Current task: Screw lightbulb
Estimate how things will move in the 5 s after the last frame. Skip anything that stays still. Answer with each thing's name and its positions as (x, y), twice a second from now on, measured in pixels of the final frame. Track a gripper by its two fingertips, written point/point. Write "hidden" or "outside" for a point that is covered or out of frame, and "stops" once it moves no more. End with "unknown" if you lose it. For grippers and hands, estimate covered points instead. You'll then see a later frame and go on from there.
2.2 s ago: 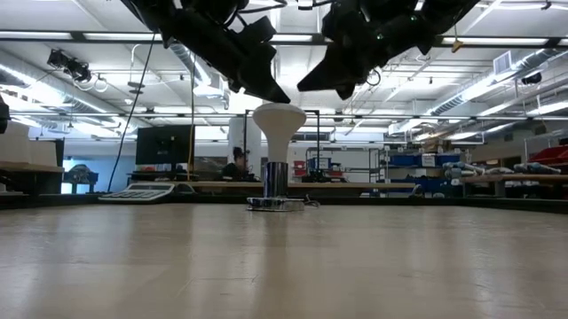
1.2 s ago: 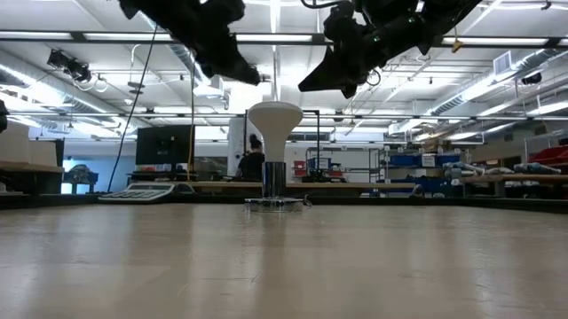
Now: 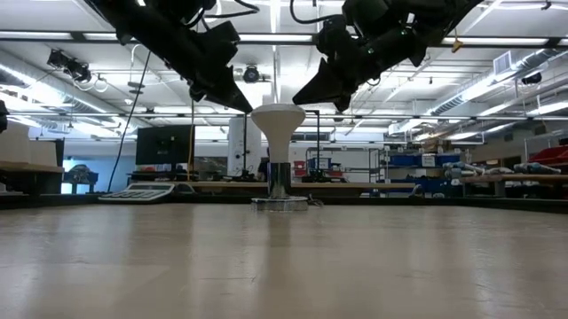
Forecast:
white light bulb: (279, 133) (278, 133) (276, 133) (277, 133) (276, 134) (273, 135) (273, 135) (266, 135) stops
chrome lamp socket base: (280, 187) (278, 187) (276, 187) (276, 187) (275, 187) (272, 187) (272, 187) (264, 187) stops
robot's left gripper: (253, 106)/(253, 106) (247, 105)/(247, 105) (253, 107)/(253, 107) (256, 116)/(256, 116) (254, 120)/(254, 120) (234, 139)/(234, 139) (246, 93)/(246, 93) (253, 111)/(253, 111) (251, 113)/(251, 113) (251, 113)/(251, 113) (247, 116)/(247, 116)
robot's right gripper: (295, 102)/(295, 102) (296, 84)/(296, 84) (297, 102)/(297, 102) (298, 107)/(298, 107) (296, 102)/(296, 102) (294, 89)/(294, 89) (294, 107)/(294, 107) (292, 111)/(292, 111) (297, 108)/(297, 108) (288, 118)/(288, 118) (285, 120)/(285, 120)

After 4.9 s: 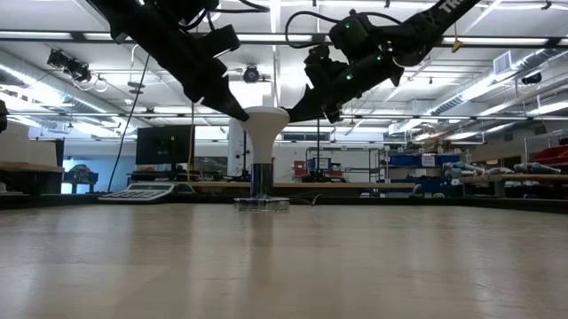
white light bulb: (263, 135) (263, 135) (263, 135) (266, 134) (274, 134) (281, 133) stops
chrome lamp socket base: (262, 187) (262, 187) (262, 187) (265, 187) (273, 187) (280, 187) stops
robot's left gripper: (248, 116)/(248, 116) (242, 123)/(242, 123) (234, 148)/(234, 148) (231, 159)/(231, 159) (262, 179)/(262, 179) (272, 191)/(272, 191) (284, 180)/(284, 180) (277, 179)/(277, 179) (268, 172)/(268, 172) (261, 155)/(261, 155) (260, 126)/(260, 126)
robot's right gripper: (285, 119)/(285, 119) (288, 127)/(288, 127) (318, 112)/(318, 112) (321, 131)/(321, 131) (326, 142)/(326, 142) (324, 137)/(324, 138) (324, 134)/(324, 135) (325, 128)/(325, 129) (325, 128)/(325, 129) (305, 84)/(305, 85) (304, 80)/(304, 80)

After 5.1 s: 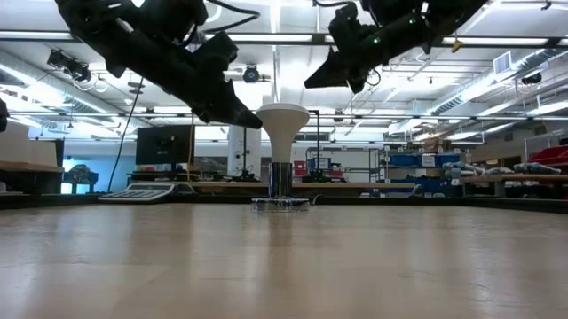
white light bulb: (281, 133) (281, 133) (282, 133) (279, 134) (270, 134) stops
chrome lamp socket base: (280, 187) (280, 187) (279, 187) (275, 187) (267, 187) stops
robot's left gripper: (262, 120)/(262, 120) (270, 103)/(270, 103) (268, 108)/(268, 108) (261, 120)/(261, 120) (236, 115)/(236, 115) (249, 81)/(249, 81) (272, 103)/(272, 103) (270, 107)/(270, 107) stops
robot's right gripper: (306, 84)/(306, 84) (295, 106)/(295, 106) (294, 113)/(294, 113) (302, 114)/(302, 114) (306, 108)/(306, 108) (299, 105)/(299, 105) (298, 116)/(298, 116) (290, 105)/(291, 105) (299, 112)/(299, 112) (297, 108)/(297, 109) (300, 105)/(300, 105)

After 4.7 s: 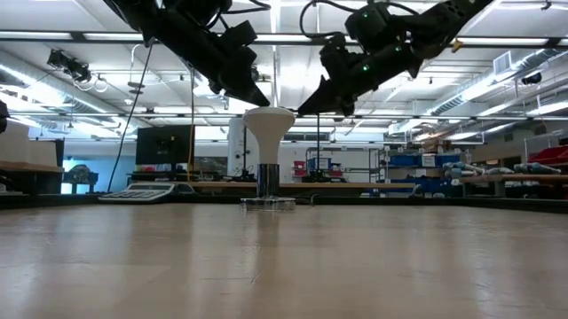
robot's right gripper: (300, 111)/(300, 111) (300, 104)/(300, 105) (300, 108)/(300, 108) (292, 115)/(292, 115) (287, 114)/(287, 114) (289, 110)/(290, 110) (288, 111)/(288, 112) (288, 100)/(288, 100) (295, 111)/(295, 111) (294, 109)/(294, 109) (286, 113)/(286, 113)

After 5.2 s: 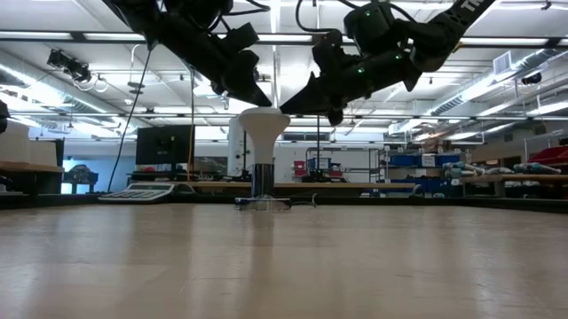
robot's left gripper: (271, 106)/(271, 106) (272, 105)/(272, 105) (276, 98)/(276, 98) (277, 89)/(277, 89) (278, 77)/(278, 77) (269, 65)/(269, 65) (266, 59)/(266, 59) (269, 50)/(269, 50) (274, 44)/(274, 44) (263, 69)/(263, 69) (240, 106)/(240, 106)
robot's right gripper: (283, 110)/(283, 110) (280, 101)/(280, 101) (282, 102)/(282, 103) (281, 102)/(281, 102) (285, 92)/(285, 93) (292, 105)/(292, 105) (295, 110)/(295, 110) (296, 112)/(296, 113) (304, 123)/(304, 123) (304, 122)/(304, 122) (316, 137)/(316, 137)

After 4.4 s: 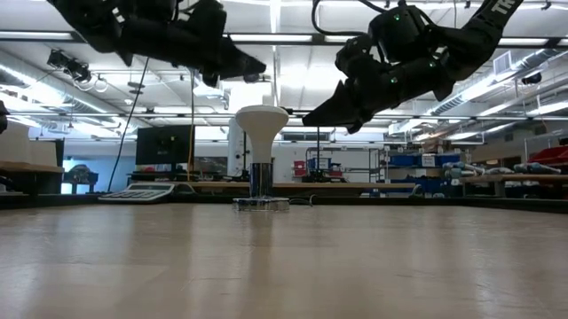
white light bulb: (262, 135) (262, 135) (262, 135) (262, 135) (262, 135) (274, 133) (305, 129) stops
chrome lamp socket base: (261, 187) (261, 187) (261, 187) (261, 187) (261, 187) (273, 187) (304, 187) stops
robot's left gripper: (265, 63)/(265, 63) (243, 97)/(243, 97) (227, 145)/(227, 145) (236, 158)/(236, 158) (247, 169)/(247, 169) (259, 196)/(259, 196) (270, 200)/(270, 200) (274, 197)/(274, 197) (273, 164)/(273, 164) (265, 143)/(265, 143) (276, 126)/(276, 126)
robot's right gripper: (304, 122)/(304, 123) (312, 134)/(312, 134) (322, 144)/(322, 144) (320, 141)/(321, 141) (319, 135)/(319, 135) (320, 136)/(320, 136) (320, 138)/(320, 139) (321, 141)/(321, 141) (320, 140)/(321, 141) (318, 135)/(318, 135) (317, 131)/(317, 131)

